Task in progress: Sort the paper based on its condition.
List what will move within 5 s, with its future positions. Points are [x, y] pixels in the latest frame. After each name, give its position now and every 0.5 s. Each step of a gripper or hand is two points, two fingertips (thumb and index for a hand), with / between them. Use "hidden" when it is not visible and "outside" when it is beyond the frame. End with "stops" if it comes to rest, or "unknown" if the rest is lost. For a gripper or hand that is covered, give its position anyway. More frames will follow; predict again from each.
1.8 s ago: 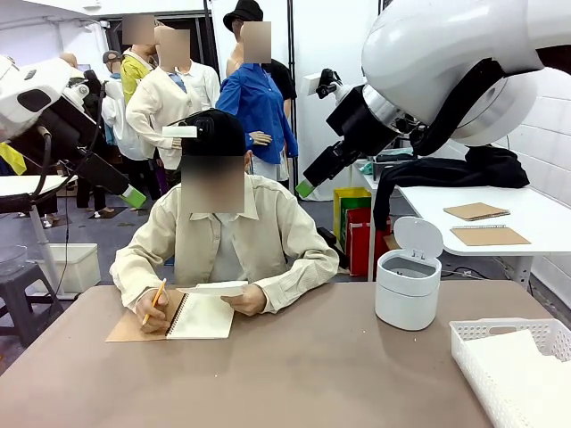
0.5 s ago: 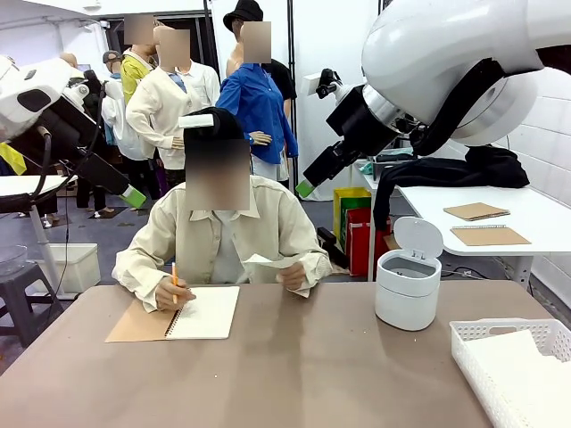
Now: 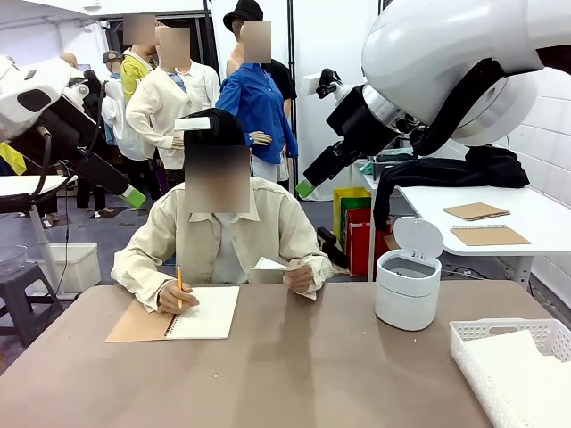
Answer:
white sheet of paper: [282, 265] [283, 265] [285, 266] [290, 266] [293, 266] stops
robot's right gripper: [326, 178]/[300, 193] [326, 178]/[300, 193] [331, 202]/[304, 208] [346, 246]/[313, 228] [347, 246]/[314, 230] [338, 264]/[306, 238] [329, 273]/[303, 239] [319, 284]/[295, 249] [315, 282]/[295, 254] [306, 275]/[299, 265] [302, 270]/[302, 270]

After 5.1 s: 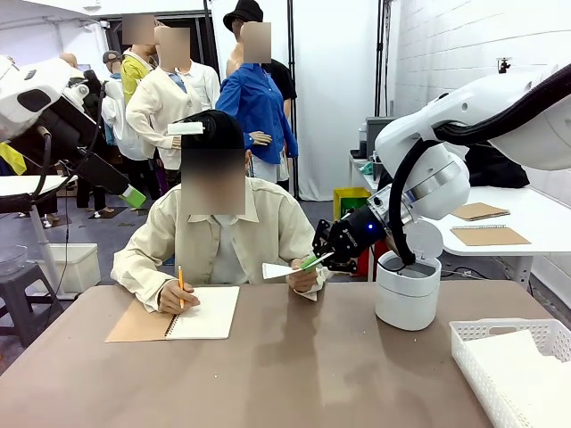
white sheet of paper: [297, 267] [297, 264] [323, 247] [373, 221] [431, 197] [471, 196] [487, 219] [503, 242] [525, 281] [544, 328] [542, 341]
orange pencil: [181, 290] [178, 286] [169, 292] [180, 292] [184, 292] [183, 291] [186, 290] stops
hand on the left: [193, 290]/[198, 303] [185, 286]/[193, 301] [177, 293]/[183, 305] [185, 292]/[192, 303] [189, 292]/[196, 303] [188, 291]/[194, 300] [191, 290]/[197, 300] stops
hand on the right: [293, 265]/[289, 276] [291, 267]/[287, 276] [240, 284]/[232, 293] [223, 306]/[213, 325] stops
robot's right gripper: [302, 270]/[302, 270] [300, 264]/[300, 263] [314, 240]/[314, 240] [368, 207]/[368, 207] [448, 185]/[448, 185] [469, 184]/[468, 184] [468, 182]/[467, 182] [492, 224]/[492, 224] [533, 275]/[532, 276] [552, 329]/[552, 329] [547, 335]/[546, 335]

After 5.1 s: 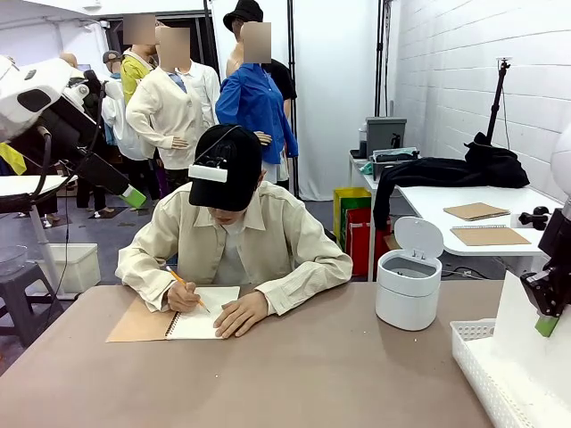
white sheet of paper: [541, 342] [534, 352] [513, 358] [512, 365] [527, 368] [535, 377] [540, 383] [542, 383] [540, 391] stops
robot's right gripper: [547, 334]/[547, 334] [536, 344]/[536, 344] [517, 353]/[517, 353] [524, 356]/[523, 356] [566, 361]/[565, 361] [563, 375]/[563, 375] [559, 386]/[555, 385] outside/[564, 393] outside outside outside

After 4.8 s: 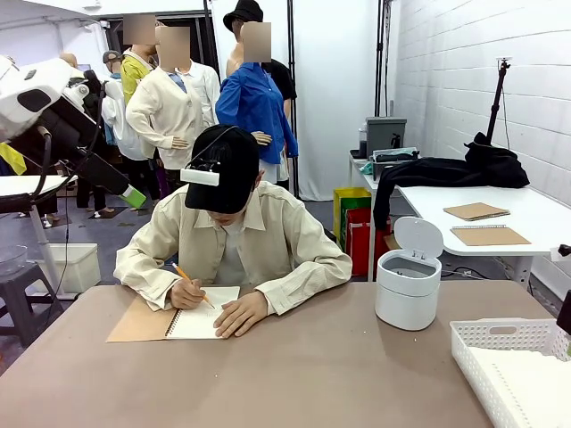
robot's right gripper: outside outside outside/[564, 353] [481, 281]/[462, 307] [389, 223]/[372, 243] [340, 190]/[314, 199] [334, 173]/[306, 179] [333, 174]/[305, 181] [340, 166]/[309, 174] [342, 159]/[310, 168] [341, 159]/[310, 168]

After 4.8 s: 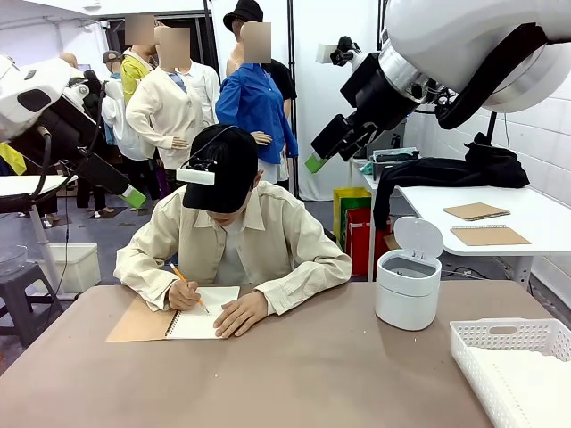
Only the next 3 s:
robot's right gripper: [342, 159]/[310, 168] [341, 159]/[310, 168] [340, 159]/[308, 167] [336, 182]/[302, 192] [333, 191]/[298, 205] stops

